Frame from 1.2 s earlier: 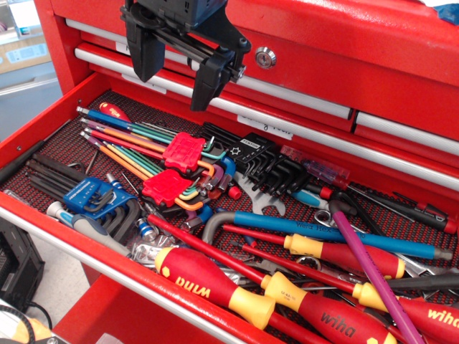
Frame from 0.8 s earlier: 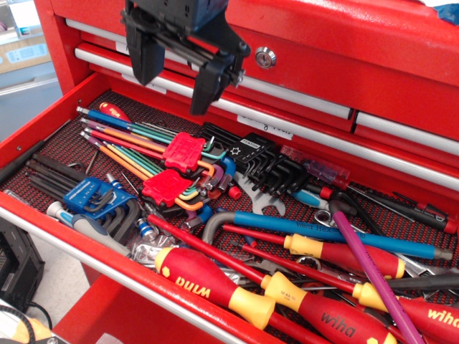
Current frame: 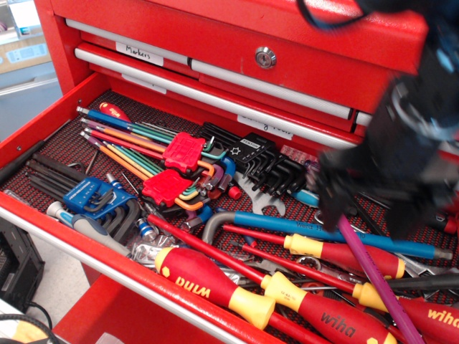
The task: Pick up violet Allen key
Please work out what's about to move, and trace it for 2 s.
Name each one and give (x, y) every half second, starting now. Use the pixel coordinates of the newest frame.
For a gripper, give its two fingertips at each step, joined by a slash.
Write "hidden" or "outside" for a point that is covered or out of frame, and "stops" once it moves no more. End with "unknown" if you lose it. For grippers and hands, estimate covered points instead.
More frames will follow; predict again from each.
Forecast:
violet Allen key: (374, 274) (374, 274) (374, 274) (375, 274) (359, 277)
red and yellow screwdriver: (387, 301) (387, 301) (387, 301) (388, 300) (381, 311)
black robot gripper: (329, 229)/(397, 239) (346, 272)/(408, 277) (350, 287)/(400, 290) (353, 292)/(395, 293) (347, 287)/(373, 287)

